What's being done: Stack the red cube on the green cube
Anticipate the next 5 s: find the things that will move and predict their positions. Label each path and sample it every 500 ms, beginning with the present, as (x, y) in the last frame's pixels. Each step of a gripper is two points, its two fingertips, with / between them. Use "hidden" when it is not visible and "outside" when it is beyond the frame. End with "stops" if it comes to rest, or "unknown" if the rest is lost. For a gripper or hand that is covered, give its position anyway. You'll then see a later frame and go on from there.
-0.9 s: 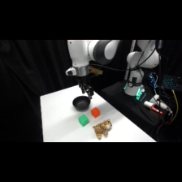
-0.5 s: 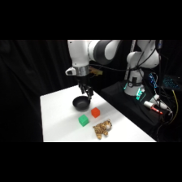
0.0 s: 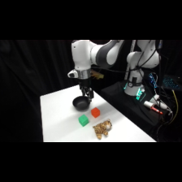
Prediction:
red cube: (96, 113) (96, 113) (96, 113) (96, 113) (96, 113) (96, 113) (96, 113) (95, 112) (95, 111) (90, 111) (84, 113)
gripper: (84, 95)/(90, 101) (87, 99)/(93, 105) (90, 103)/(95, 109) (92, 107)/(98, 113) (94, 108)/(99, 115) (94, 110)/(99, 115) (95, 111)/(98, 115) (96, 110)/(99, 114) (94, 109)/(97, 112) (89, 109)/(92, 113) (84, 111)/(87, 115)

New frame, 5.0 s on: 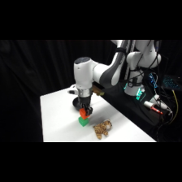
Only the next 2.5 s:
gripper: (84, 111)/(87, 115) (82, 113)/(85, 118) (81, 114)/(84, 118) (81, 113)/(86, 119) (81, 111)/(87, 119) (80, 107)/(86, 115)

